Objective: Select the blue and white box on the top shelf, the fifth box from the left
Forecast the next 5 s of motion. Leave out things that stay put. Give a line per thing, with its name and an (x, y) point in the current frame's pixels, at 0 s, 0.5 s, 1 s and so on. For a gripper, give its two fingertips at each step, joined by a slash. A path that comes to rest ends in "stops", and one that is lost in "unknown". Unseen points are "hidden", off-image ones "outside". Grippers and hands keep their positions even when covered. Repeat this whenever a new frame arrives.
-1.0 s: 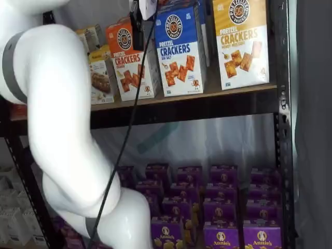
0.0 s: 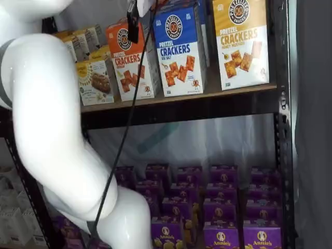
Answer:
blue and white pretzel crackers box: (179, 51) (179, 51) (179, 51) (179, 51) (179, 51) (179, 51) (179, 52) (178, 52) (177, 53) (177, 53) (173, 56)
black robot gripper: (132, 42)/(136, 41) (133, 32)/(137, 31) (141, 23)/(145, 22) (156, 24)/(160, 23) (161, 28)/(165, 26) (162, 32)/(166, 30) (162, 34)/(166, 32) (161, 34)/(165, 33) (161, 34)/(165, 33) (160, 35)/(165, 33) (156, 38)/(161, 36)

